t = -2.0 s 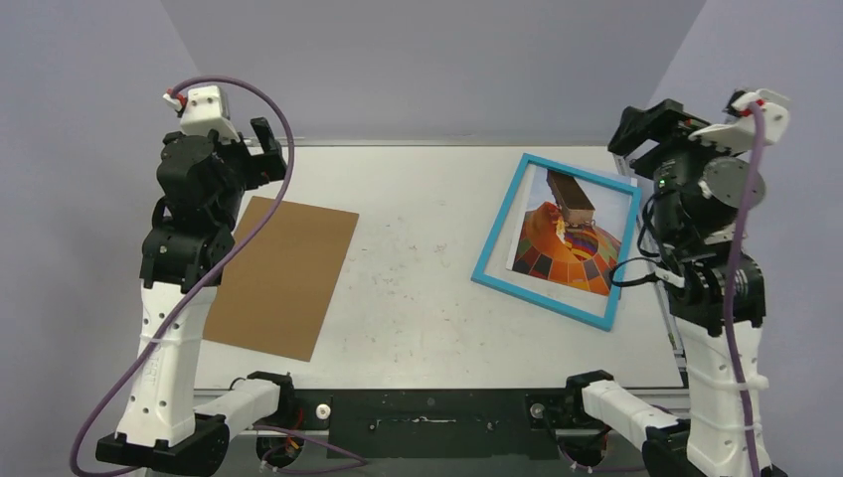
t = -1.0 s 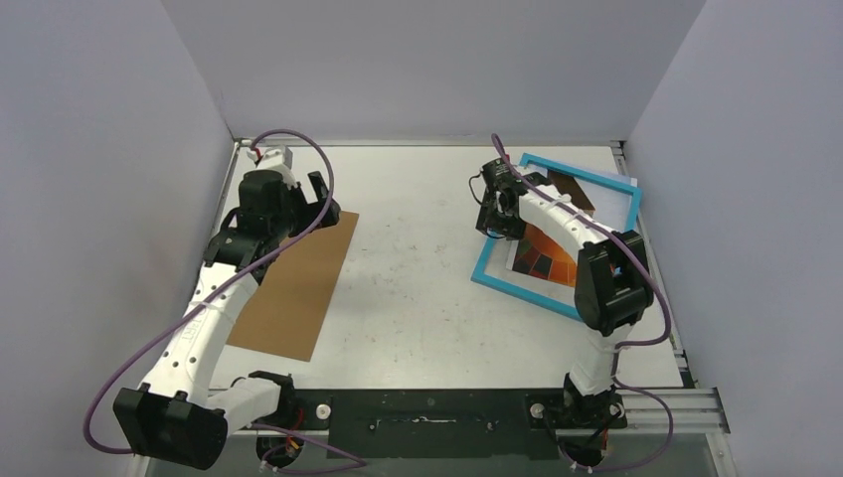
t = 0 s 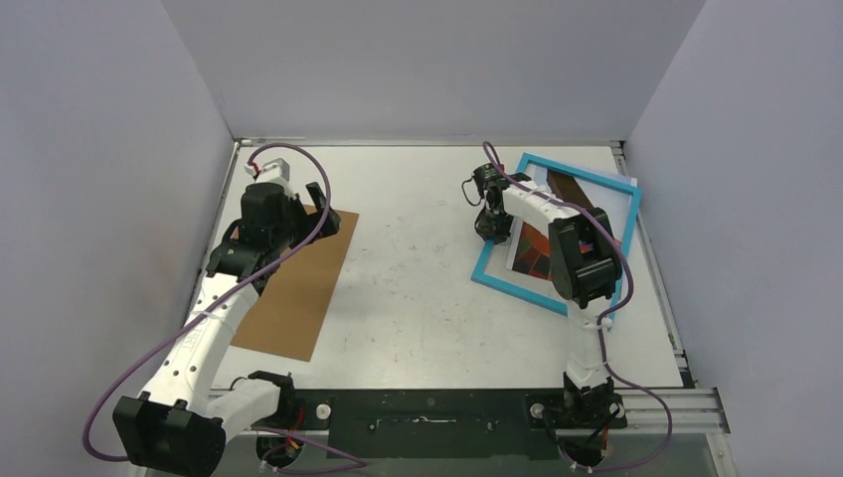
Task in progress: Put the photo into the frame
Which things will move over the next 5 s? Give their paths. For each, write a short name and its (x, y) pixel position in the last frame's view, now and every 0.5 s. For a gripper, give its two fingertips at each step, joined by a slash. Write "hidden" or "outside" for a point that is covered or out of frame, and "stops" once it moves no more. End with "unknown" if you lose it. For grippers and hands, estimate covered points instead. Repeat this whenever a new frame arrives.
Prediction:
blue wooden picture frame: (561, 236) (565, 223) (562, 225) (556, 231) (552, 232) (548, 233) (547, 234) (548, 236) (565, 234) (591, 198) (508, 180)
robot's left gripper: (300, 228)/(339, 216) (320, 222)/(356, 210) (418, 229)/(440, 221) (461, 232)/(477, 222) (474, 242)/(482, 239) (470, 250)/(475, 249) (465, 254)/(471, 253) (469, 254)/(475, 254) (460, 241)/(484, 247) (417, 168)/(438, 179) (384, 188)/(409, 178)
robot's right gripper: (487, 239)/(495, 242) (494, 216)/(503, 219) (501, 214)/(509, 219) (489, 208)/(496, 214) (486, 207)/(492, 213) (483, 199)/(501, 215) (492, 191)/(511, 208) (487, 195)/(498, 205) (506, 189)/(513, 195) (527, 150)/(535, 156) (458, 137)/(463, 142)

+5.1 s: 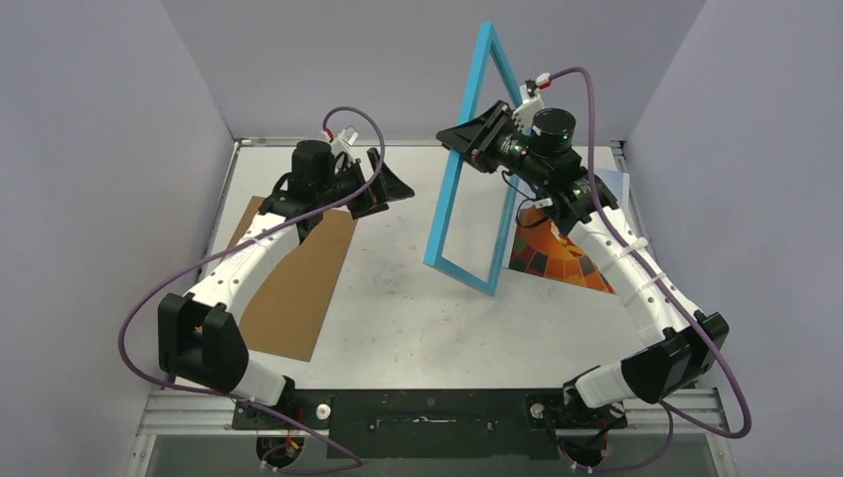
blue wooden picture frame: (483, 175) (435, 161) (405, 152) (408, 163) (416, 188) (414, 207) (412, 226) (410, 244) stops
robot's left gripper: (388, 204)/(413, 191) (408, 209)/(428, 198) (403, 207)/(413, 202) (386, 203)/(392, 200) (364, 215)/(370, 213) (351, 223)/(358, 221) (345, 241)/(353, 239) (345, 252)/(352, 251) (344, 254)/(352, 253) (327, 247)/(352, 242) (338, 226)/(373, 224)
robot's right gripper: (438, 135)/(443, 140) (395, 116)/(396, 122) (390, 103)/(388, 110) (418, 104)/(418, 121) (447, 142)/(458, 163) (453, 192)/(469, 205) (447, 230)/(465, 241) (458, 246)/(476, 256) (479, 249)/(502, 259) (508, 238)/(536, 246) (532, 238)/(563, 246)

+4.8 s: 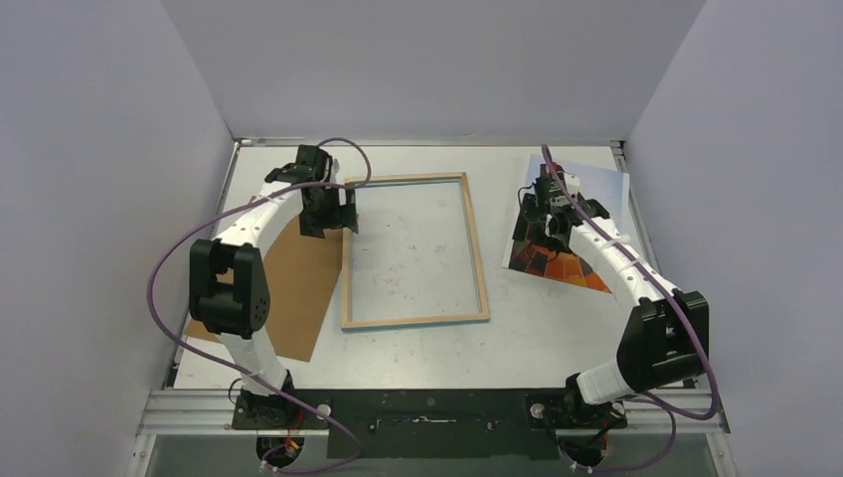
robot's left gripper: (325, 235)/(358, 230) (325, 228)/(361, 224) (334, 248)/(364, 242) (356, 234)/(372, 232) (351, 239)/(366, 236) (337, 244)/(355, 241) (376, 200)/(407, 194) (469, 230)/(497, 226) (480, 228)/(509, 227) (483, 240)/(506, 237) (480, 246)/(503, 243)
robot's right gripper: (523, 238)/(554, 246) (519, 246)/(550, 254) (476, 265)/(502, 265) (468, 269)/(490, 267) (468, 278)/(490, 277) (484, 251)/(511, 257) (540, 234)/(569, 251) (596, 251)/(618, 280) (611, 270)/(630, 301) (605, 278)/(622, 309) (592, 262)/(615, 289)

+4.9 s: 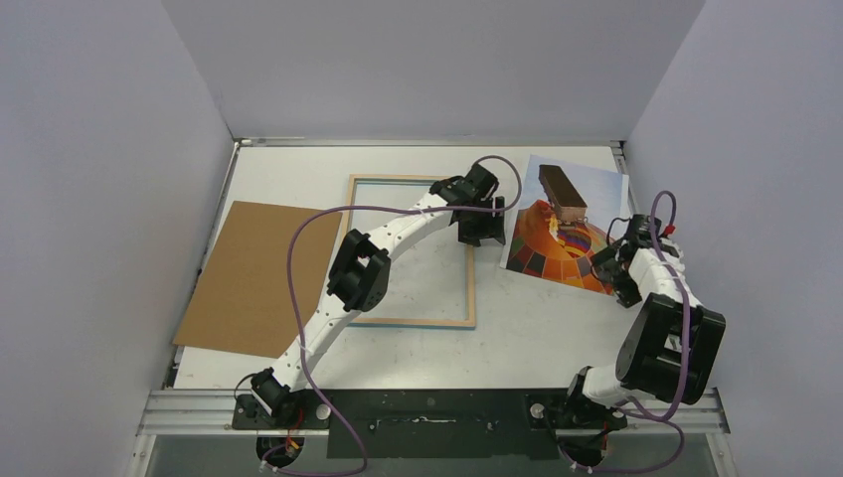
robot's left gripper: (480, 244)/(503, 242) (485, 253)/(508, 249) (487, 257)/(510, 252) (487, 257)/(510, 253) (488, 260)/(511, 256) (487, 260)/(510, 256) (487, 262)/(509, 257) (486, 262)/(506, 258) (485, 267)/(506, 265) (465, 246)/(491, 250) (469, 259)/(494, 262)
robot's right gripper: (598, 271)/(619, 300) (590, 262)/(616, 288) (605, 281)/(627, 311) (609, 265)/(626, 297) (600, 270)/(616, 301) (600, 282)/(618, 314) (595, 263)/(609, 294) (593, 265)/(607, 296) (580, 275)/(592, 307) (579, 283)/(594, 315) (577, 285)/(592, 317)

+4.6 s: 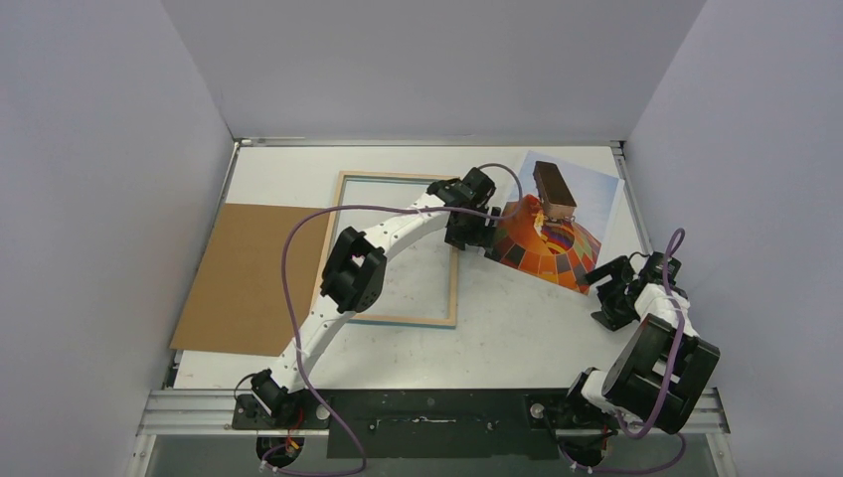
hot-air balloon photo: (556, 220) (558, 219) (560, 218) (559, 217) (558, 218) (557, 219) (557, 219) (555, 216) (552, 212) (547, 210) (542, 209)
robot's left gripper: (464, 248)/(490, 252) (471, 261)/(496, 264) (484, 267)/(507, 266) (484, 266)/(505, 265) (467, 248)/(489, 247) (473, 249)/(495, 248) (472, 252)/(495, 249) (478, 255)/(499, 250) (481, 255)/(501, 249) (491, 259)/(510, 252) (480, 243)/(502, 242)
robot's right gripper: (579, 283)/(594, 315) (577, 285)/(592, 317) (566, 281)/(577, 312) (554, 286)/(568, 313) (578, 249)/(604, 275) (602, 270)/(627, 298) (596, 278)/(620, 307) (588, 262)/(608, 291) (583, 256)/(600, 284) (566, 259)/(580, 287) (562, 276)/(579, 305)

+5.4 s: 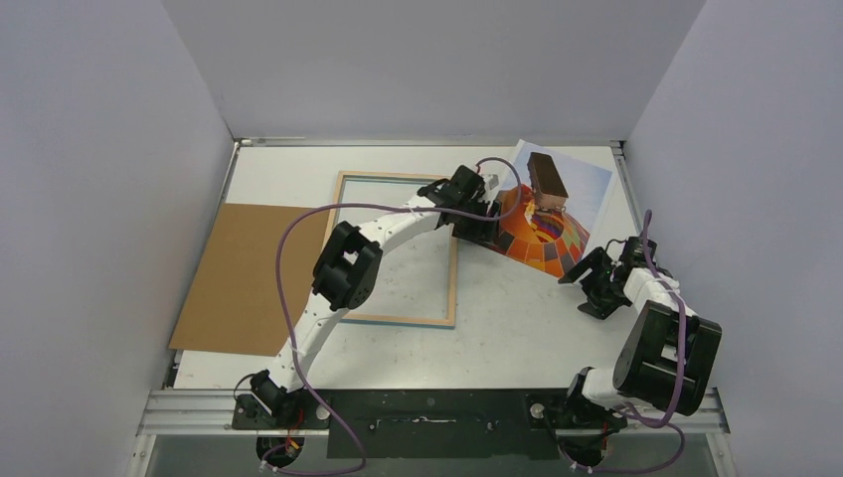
robot's left gripper: (478, 240)/(499, 244) (513, 245)/(529, 249) (508, 255)/(525, 259) (497, 254)/(513, 257) (499, 259)/(515, 261) (488, 256)/(507, 257) (445, 218)/(467, 215) (426, 217)/(443, 214) (380, 215)/(395, 209) stops
robot's right gripper: (561, 282)/(580, 307) (564, 280)/(580, 301) (559, 271)/(573, 291) (553, 259)/(563, 279) (541, 266)/(550, 288) (547, 277)/(567, 298) (509, 228)/(542, 239) (461, 222)/(494, 225) (458, 228)/(485, 230) (469, 235)/(476, 234) (469, 240)/(483, 237)

